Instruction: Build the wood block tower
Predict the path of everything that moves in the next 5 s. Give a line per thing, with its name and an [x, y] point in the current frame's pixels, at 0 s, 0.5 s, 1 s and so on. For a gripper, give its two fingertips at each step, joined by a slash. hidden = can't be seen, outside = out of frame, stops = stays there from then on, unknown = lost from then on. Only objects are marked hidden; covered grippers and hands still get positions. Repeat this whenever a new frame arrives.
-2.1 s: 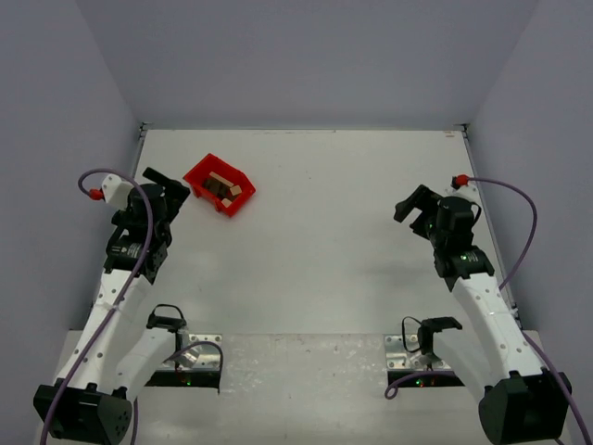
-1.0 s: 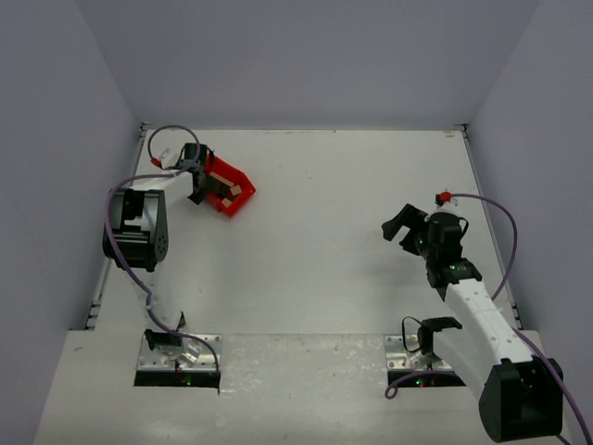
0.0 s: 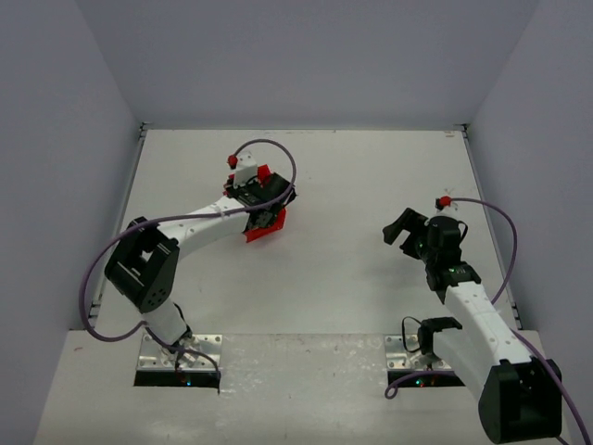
red plastic bin: [257, 204] [262, 214] [262, 215] [260, 220] [253, 228] [252, 229] [253, 229] [254, 230] [242, 195] [233, 155] [236, 162]
plain light wood cube: hidden hidden hidden hidden hidden hidden [295, 276] [309, 278] [314, 278] stops
robot's left gripper: [234, 200]/[235, 199] [240, 203]/[241, 202] [252, 194]/[252, 194] [252, 198]/[252, 199] [245, 210]/[245, 211] [248, 213]/[248, 214] [249, 213]/[248, 214] [253, 216]/[252, 216] [216, 179]/[217, 180] [232, 156]/[233, 156] [200, 153]/[201, 152]

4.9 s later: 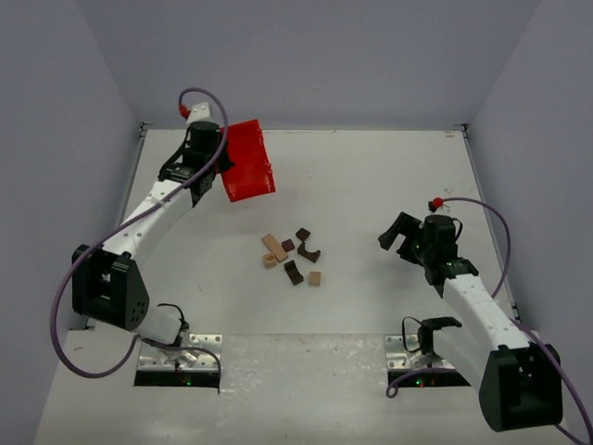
red plastic bin: [246, 160] [194, 171] [188, 185] stops
dark wood arch block: [309, 253] [309, 253] [309, 253] [309, 253] [309, 253] hidden hidden [300, 228] [301, 225] [289, 200] hidden
robot's left gripper: [222, 156]/[223, 156] [172, 184]/[173, 183] [174, 201]/[180, 193] [170, 189]/[188, 165] [196, 193]/[220, 176] [201, 196]/[224, 180] [263, 202]/[279, 201] [299, 222]/[303, 224] [304, 225]/[306, 226] [284, 195]/[290, 196] [239, 203]/[246, 201]
robot's right gripper: [380, 236]/[405, 250] [375, 238]/[400, 250] [347, 243]/[372, 243] [311, 263]/[330, 242] [305, 270]/[318, 249] [310, 261]/[314, 254] [306, 243]/[309, 235] [309, 237]/[312, 229] [309, 238]/[312, 230] [309, 252]/[321, 220] [315, 249]/[332, 219]

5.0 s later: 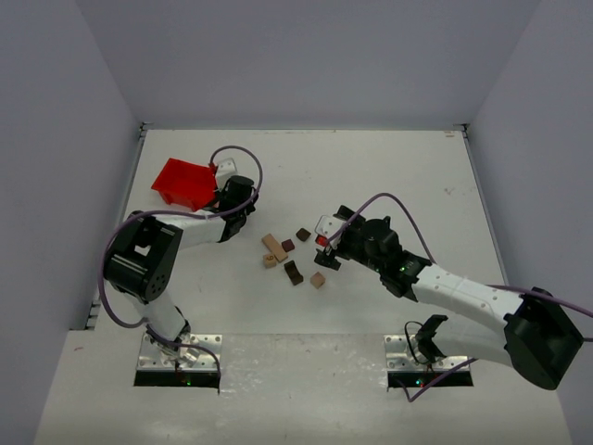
robot's left gripper: [238, 203]/[244, 201] [235, 206]/[242, 204] [236, 223]/[244, 221] [242, 220]/[249, 217] [242, 217]/[252, 212] [239, 212]/[263, 203] [244, 238]/[274, 227] [178, 229]/[202, 204] stops
robot's right gripper: [315, 249]/[331, 219] [316, 250]/[332, 220] [317, 252]/[332, 222] [317, 252]/[332, 222] [317, 253]/[333, 223] [317, 254]/[332, 224] [312, 250]/[335, 229] [284, 276]/[304, 256] [285, 278]/[293, 271] [285, 265]/[291, 260] [236, 228]/[241, 223]

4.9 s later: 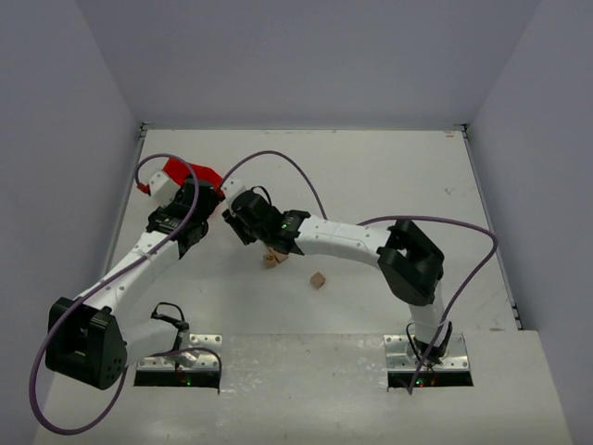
robot's right gripper: [238, 228]/[243, 224] [246, 235]/[251, 232] [246, 227]/[251, 224] [250, 224]/[256, 221] [250, 224]/[256, 221] [249, 223]/[254, 220] [248, 222]/[255, 219] [244, 223]/[257, 217] [244, 233]/[265, 219] [255, 230]/[280, 212] [277, 265]/[300, 246]

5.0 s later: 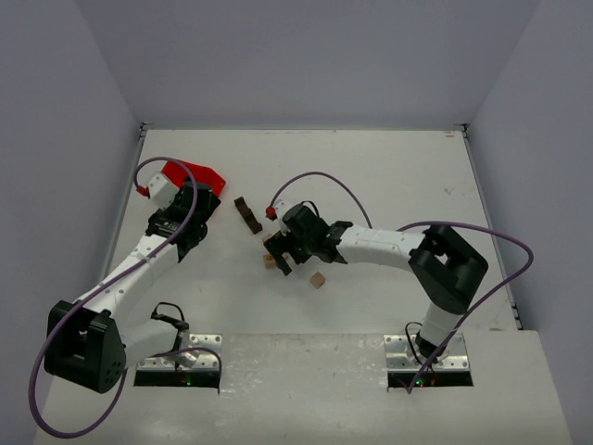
robot's right gripper: [277, 265]/[300, 246] [282, 267]/[295, 256] [273, 260]/[286, 251] [278, 256]/[284, 251] [256, 228]/[262, 223] [246, 218]/[252, 214] stops

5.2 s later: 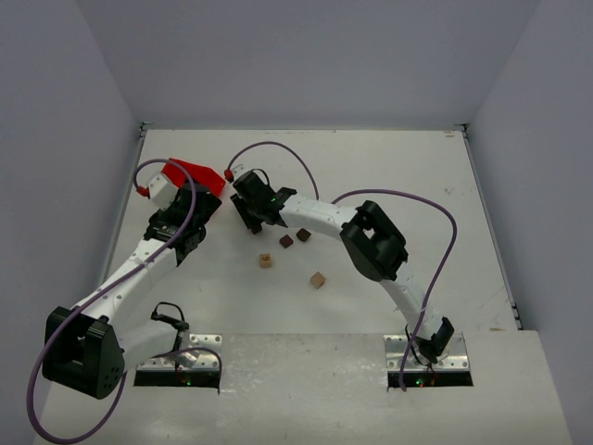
robot's right gripper: [246, 218]/[254, 214] [243, 218]/[254, 212] [235, 220]/[260, 205] [252, 227]/[280, 211] [250, 264]/[276, 251] [261, 260]/[269, 257] [257, 248]/[264, 244] [230, 202]/[237, 198] [236, 206]/[242, 201] stops

